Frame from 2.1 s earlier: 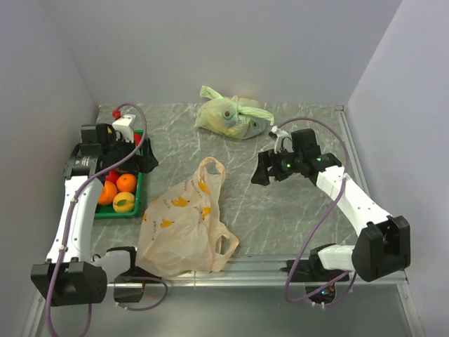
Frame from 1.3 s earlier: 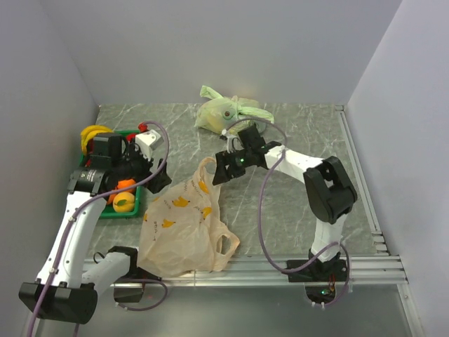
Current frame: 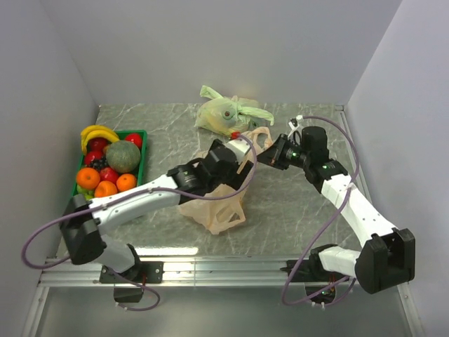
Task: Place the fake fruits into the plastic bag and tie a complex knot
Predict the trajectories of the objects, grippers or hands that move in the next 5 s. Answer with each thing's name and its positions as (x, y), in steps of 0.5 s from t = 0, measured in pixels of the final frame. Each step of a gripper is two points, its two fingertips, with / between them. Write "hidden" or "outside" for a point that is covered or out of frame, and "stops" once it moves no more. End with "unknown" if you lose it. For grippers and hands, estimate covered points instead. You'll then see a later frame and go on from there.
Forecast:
peach plastic bag with banana print: (220, 185) (226, 159) (227, 161) (235, 150) (240, 139) (238, 165) (235, 165) (235, 166) (236, 168) stops
robot's left gripper: (222, 159)/(242, 173) (220, 146)/(220, 146) (225, 137)/(225, 137) (224, 130)/(224, 130) (206, 143)/(207, 142) (184, 150)/(194, 154) (105, 142)/(126, 142) (105, 189)/(123, 201) (110, 200)/(129, 204) (110, 202)/(130, 201) (114, 202)/(132, 202)
robot's right gripper: (256, 158)/(256, 158) (267, 134)/(267, 134) (262, 141)/(278, 144) (260, 161)/(272, 161) (272, 140)/(272, 140) (260, 152)/(260, 152) (251, 151)/(251, 151) (249, 153)/(249, 153) stops

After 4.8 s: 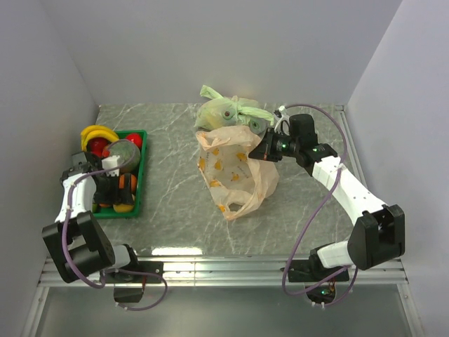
peach plastic bag with banana print: (237, 170) (239, 172) (238, 173) (234, 169) (236, 171) (238, 174) (244, 173) (247, 169) (241, 167) (234, 168) (232, 169)
yellow peach: (123, 202) (123, 201) (130, 180) (204, 159) (223, 161) (231, 181) (241, 176) (242, 181) (232, 184) (226, 186) (225, 186)
robot's left gripper: (113, 203)/(132, 203) (114, 201)/(130, 201) (117, 177)/(133, 180) (196, 152)/(206, 162) (215, 155)/(226, 163) (219, 160)/(234, 173) (190, 160)/(208, 163) (214, 166)/(214, 166) (213, 165)/(213, 165) (177, 157)/(194, 160) (108, 178)/(129, 182)
robot's right gripper: (249, 156)/(249, 156) (249, 157)/(249, 157) (247, 157)/(247, 157) (236, 152)/(236, 152) (244, 155)/(244, 155) (250, 155)/(250, 155) (255, 161)/(255, 161) (259, 160)/(260, 161) (259, 158)/(271, 163) (252, 168)/(252, 168) (253, 168)/(253, 168)

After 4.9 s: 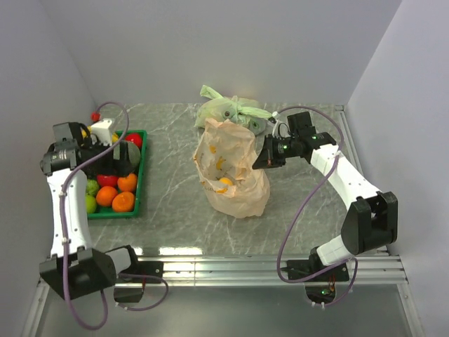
robot's left gripper: (112, 166)/(134, 169) (110, 189)/(127, 198) (114, 192)/(130, 204) (115, 189)/(130, 201) (115, 191)/(125, 198) (110, 182)/(128, 188) (110, 189)/(129, 188) (111, 187)/(130, 185) (115, 187)/(129, 186) (109, 184)/(128, 184) (112, 182)/(130, 180)

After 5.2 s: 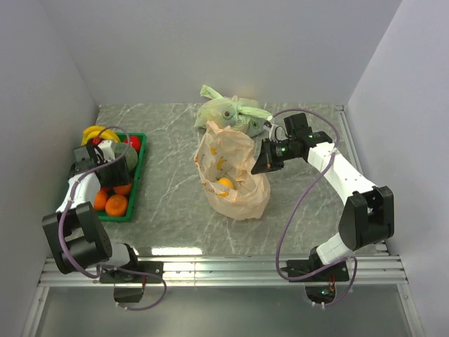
orange: (122, 185) (122, 185) (118, 184) (159, 154) (220, 164) (250, 192) (256, 198) stops
green apple: hidden hidden hidden hidden hidden hidden hidden (79, 206) (79, 206) (78, 205) (85, 189)
robot's left gripper: (112, 183)/(130, 180) (113, 183)/(132, 181) (109, 180)/(127, 179) (139, 149)/(155, 154) (217, 149)/(230, 161) (183, 129)/(201, 138) (80, 158)/(106, 159) (65, 213)/(91, 214) (64, 209)/(88, 211) (68, 212)/(92, 214) (73, 213)/(92, 215)

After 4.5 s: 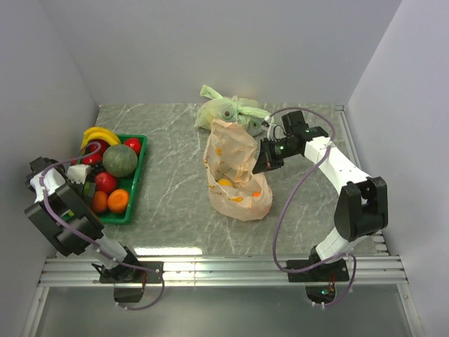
green apple: (77, 206) (84, 190) (91, 174) (142, 147) (218, 170) (241, 181) stops
red apple: (105, 183) (105, 184) (105, 186) (105, 187) hidden (106, 187) (106, 187) (106, 187) (103, 183) (95, 167) (164, 126)
robot's left gripper: (68, 211)/(91, 214) (73, 213)/(92, 215) (65, 199)/(86, 202) (137, 139)/(153, 150) (220, 153)/(233, 169) (163, 130)/(182, 142) (80, 192)/(105, 187) (90, 186)/(112, 184) (97, 191)/(117, 190) (88, 180)/(107, 179) (155, 125)/(171, 136)

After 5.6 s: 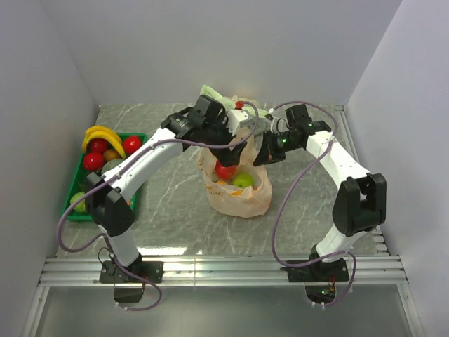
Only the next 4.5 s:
red apple: (225, 169) (216, 170) stops
dark grape bunch: (93, 180) (93, 180) (93, 180) (93, 180) (93, 180) (93, 180) (95, 164) (96, 144) (163, 121) (226, 139)
robot's left gripper: (227, 145)/(239, 163) (131, 119)/(155, 128) (69, 169)/(92, 179) (83, 173)/(96, 187) (89, 173)/(99, 187) (97, 178)/(104, 188) (95, 180)/(96, 181) (82, 164)/(83, 165) (165, 123)/(165, 124) (230, 145)/(230, 146)

